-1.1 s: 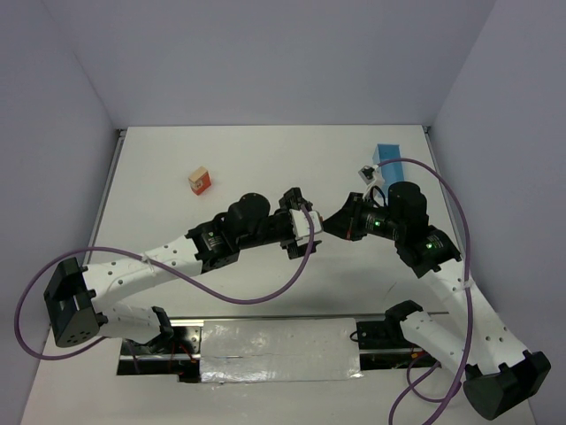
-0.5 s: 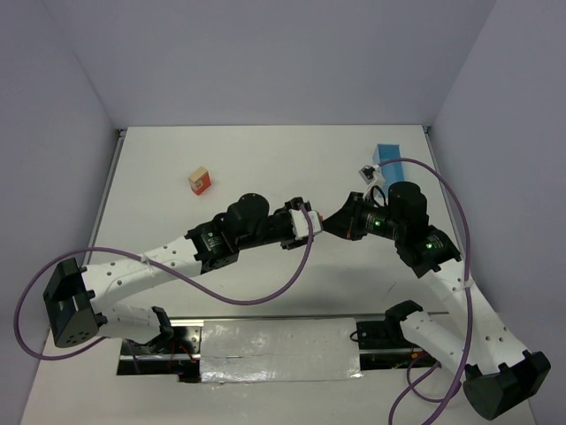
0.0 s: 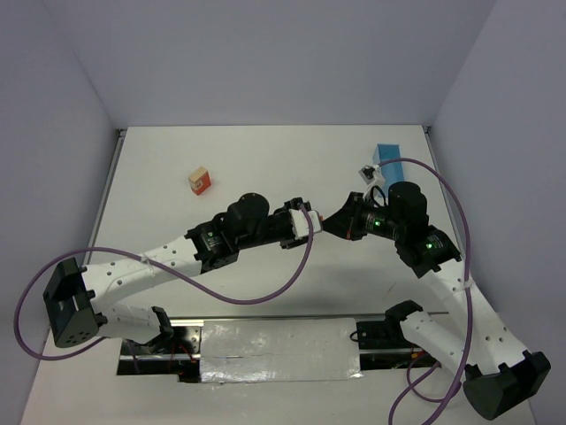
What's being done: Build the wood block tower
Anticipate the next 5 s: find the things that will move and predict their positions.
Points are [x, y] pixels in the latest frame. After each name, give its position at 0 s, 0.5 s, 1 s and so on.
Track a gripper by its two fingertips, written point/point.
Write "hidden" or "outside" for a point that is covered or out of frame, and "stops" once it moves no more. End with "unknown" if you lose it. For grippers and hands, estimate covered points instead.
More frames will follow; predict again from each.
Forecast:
red triangular wood block: [320, 220] [321, 220] hidden hidden hidden hidden [201, 173] stops
robot's left gripper: [314, 213]/[319, 231] [315, 217]/[318, 230] [315, 216]/[318, 229] [254, 164]/[262, 172] [191, 147]/[200, 153] [188, 163]/[196, 169] [194, 166]/[201, 172] stops
robot's right gripper: [320, 225]/[321, 224] [320, 225]/[322, 225] [316, 223]/[330, 222] [338, 215]/[354, 217] [333, 235]/[349, 237] [331, 241]/[348, 242] stops

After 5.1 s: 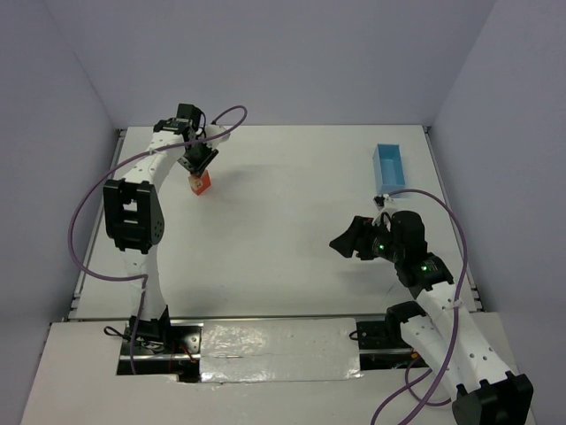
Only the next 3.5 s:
robot's left gripper: [192, 170]/[199, 176] [192, 170]/[200, 177] [190, 169]/[202, 179] [180, 154]/[203, 170] [164, 143]/[188, 153] [109, 208]/[147, 201] [105, 234]/[141, 222] [107, 234]/[142, 222]
robot's right gripper: [331, 242]/[347, 243] [331, 242]/[347, 243] [330, 243]/[347, 244] [330, 244]/[347, 244] [331, 243]/[347, 244] [353, 221]/[377, 222] [404, 215]/[440, 221] [399, 220]/[434, 226]

